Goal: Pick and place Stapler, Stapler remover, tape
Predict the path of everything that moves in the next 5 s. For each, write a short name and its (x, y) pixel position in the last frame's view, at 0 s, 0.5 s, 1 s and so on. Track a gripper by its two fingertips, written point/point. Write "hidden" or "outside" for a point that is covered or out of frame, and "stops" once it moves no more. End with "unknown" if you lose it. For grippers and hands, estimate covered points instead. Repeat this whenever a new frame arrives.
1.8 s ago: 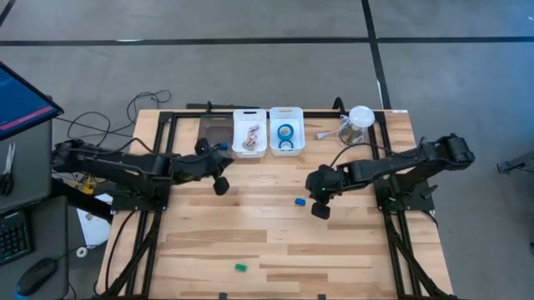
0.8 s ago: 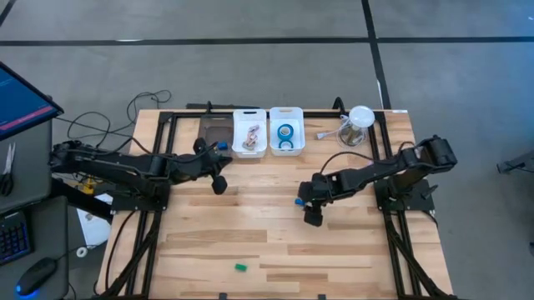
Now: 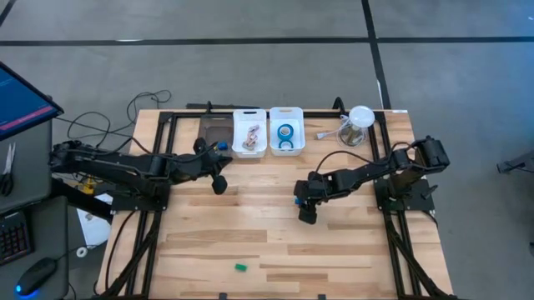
blue block: (300, 202) (300, 202) (300, 200) (297, 198) (295, 197) (278, 168) (271, 148) (268, 138) (256, 135) (234, 140) (223, 145)
robot's left gripper: (233, 159)/(233, 159) (233, 159)/(233, 159) (233, 159)/(233, 159) (233, 159)/(233, 159) (233, 159)/(233, 159) (233, 159)/(233, 159) (233, 159)/(233, 159) (230, 154)/(230, 154) (215, 146)/(215, 146) (203, 142)/(203, 142) (201, 143)/(201, 143)
robot's right gripper: (298, 208)/(301, 198) (298, 207)/(301, 198) (299, 204)/(300, 198) (299, 203)/(300, 199) (293, 199)/(294, 196) (277, 171)/(278, 168) (268, 148)/(270, 145) (269, 142)/(270, 139) (262, 132)/(263, 128) (233, 138)/(233, 135) (225, 150)/(226, 147)

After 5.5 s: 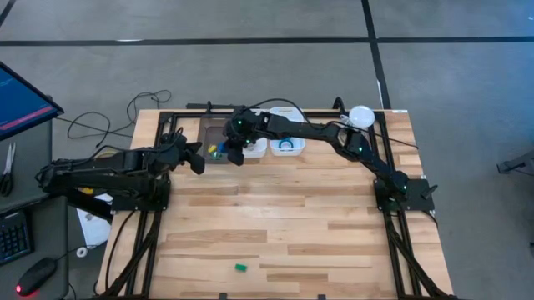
robot's left gripper: (201, 143)/(201, 143) (201, 143)/(201, 143) (206, 150)/(206, 150) (211, 155)/(211, 156) (232, 172)/(232, 172) (240, 200)/(240, 200) (243, 227)/(243, 228) (239, 260)/(239, 260) (244, 270)/(244, 270) (237, 264)/(237, 264) (244, 269)/(244, 273)
robot's right gripper: (222, 151)/(222, 147) (221, 149)/(224, 139) (236, 155)/(236, 148) (255, 164)/(254, 162) (281, 160)/(281, 160) (304, 155)/(304, 155) (318, 160)/(318, 160) (320, 161)/(320, 161) (320, 166)/(320, 166) stops

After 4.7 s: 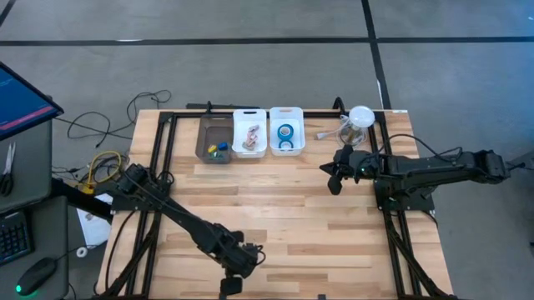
robot's left gripper: (240, 271)/(240, 271) (243, 265)/(243, 272) (243, 264)/(243, 273) (238, 268)/(238, 278) (240, 269)/(240, 278) (243, 269)/(244, 278) (246, 266)/(247, 275) (246, 269)/(247, 273) (247, 270)/(247, 271) (252, 257)/(252, 260) (238, 267)/(238, 268)

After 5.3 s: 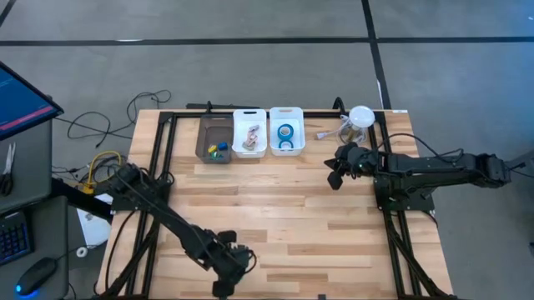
robot's left gripper: (234, 269)/(234, 270) (233, 280)/(233, 280) (237, 276)/(236, 284) (243, 279)/(243, 286) (240, 279)/(240, 283) (235, 275)/(235, 275) (234, 274)/(234, 274) (235, 274)/(235, 275) (239, 281)/(239, 289) (233, 273)/(233, 282) (233, 275)/(233, 284)

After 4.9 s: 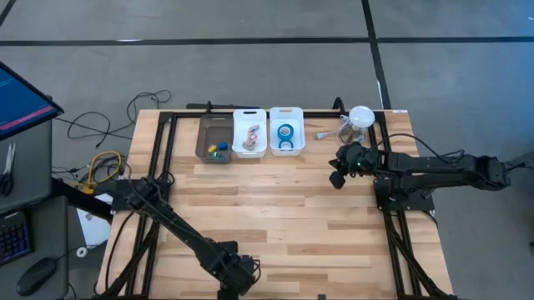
robot's left gripper: (233, 274)/(233, 283) (230, 280)/(231, 289) (225, 285)/(226, 294) (227, 284)/(228, 293) (224, 282)/(226, 290) (226, 283)/(227, 290) (227, 285)/(227, 286) (233, 274)/(234, 274) (237, 217)/(237, 217) (222, 159)/(222, 159) (217, 140)/(217, 140)

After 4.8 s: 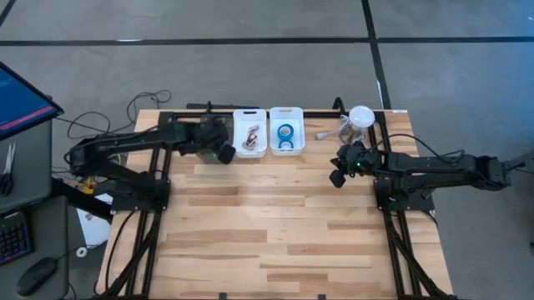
robot's left gripper: (219, 142)/(220, 142) (216, 143)/(216, 144) (216, 141)/(219, 142) (222, 138)/(226, 140) (238, 138)/(240, 140) (225, 148)/(225, 149) (224, 145)/(224, 145) (221, 144)/(221, 144) (207, 151)/(207, 151) (189, 152)/(189, 152) (183, 152)/(183, 153)
robot's right gripper: (330, 161)/(330, 161) (330, 161)/(330, 161) (330, 161)/(330, 161) (329, 162)/(329, 162) (323, 148)/(323, 148) (345, 145)/(345, 145) (348, 140)/(348, 140) (340, 148)/(340, 148) (358, 150)/(358, 150) (368, 147)/(368, 147) (366, 146)/(366, 146)

